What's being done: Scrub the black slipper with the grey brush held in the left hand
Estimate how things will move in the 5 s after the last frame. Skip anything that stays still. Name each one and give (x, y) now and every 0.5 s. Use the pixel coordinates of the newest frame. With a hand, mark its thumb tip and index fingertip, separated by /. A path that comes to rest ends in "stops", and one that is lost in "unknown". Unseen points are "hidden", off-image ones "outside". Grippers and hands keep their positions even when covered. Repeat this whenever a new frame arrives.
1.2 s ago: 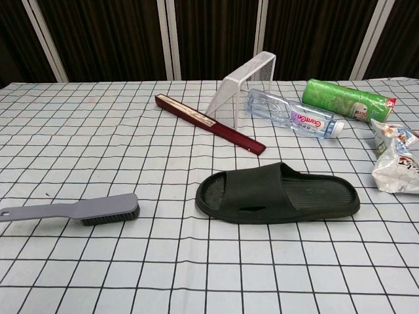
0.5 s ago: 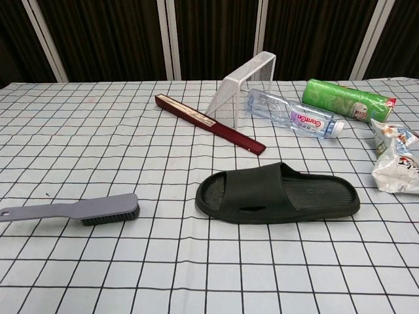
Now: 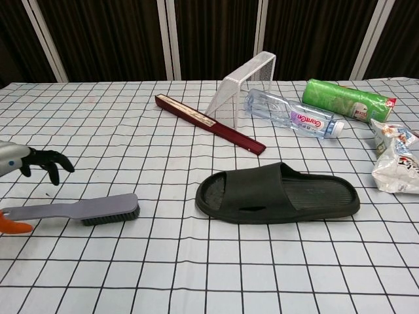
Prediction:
grey brush: (73, 209) (73, 209) (75, 209) (77, 210) (99, 191) (127, 170) (164, 153) (195, 153) (210, 166) (219, 171) (207, 172)
black slipper: (276, 195) (276, 195) (276, 195) (276, 195) (276, 195) (276, 195) (276, 195) (276, 196) (271, 196) (268, 198) (265, 199)
left robot hand: (31, 228)/(73, 171) (92, 217)/(116, 183) (109, 224)/(128, 196) (113, 226)/(130, 200) (136, 203)/(151, 180) (164, 178)/(177, 158) (199, 158)/(211, 140) (232, 155)/(241, 137) (248, 167)/(255, 151) (258, 172)/(264, 155) (245, 175)/(253, 155)
right robot hand: outside outside outside outside outside outside (392, 226)/(344, 180) (359, 257)/(312, 215) (342, 266)/(297, 226) (339, 269)/(293, 229) (337, 273)/(290, 232)

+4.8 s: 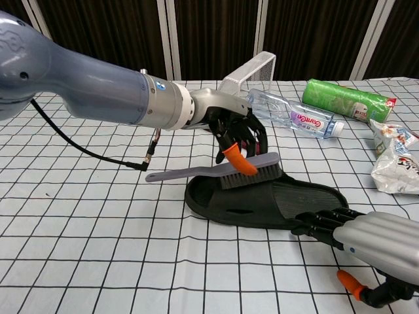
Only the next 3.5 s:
grey brush: (218, 171) (190, 175) (220, 168) (204, 179) (155, 169) (117, 158) (76, 194) (74, 210)
left robot hand: (256, 173)/(263, 154) (228, 179)/(238, 157) (258, 173)/(266, 149) (239, 184)/(248, 155) (196, 176)/(209, 147) (158, 164)/(174, 133) (109, 203)/(131, 174) (88, 233)/(134, 194)
right robot hand: (338, 272)/(291, 232) (335, 274)/(289, 233) (333, 275)/(287, 234) (333, 272)/(287, 233) (341, 278)/(292, 237) (376, 230)/(322, 180) outside outside

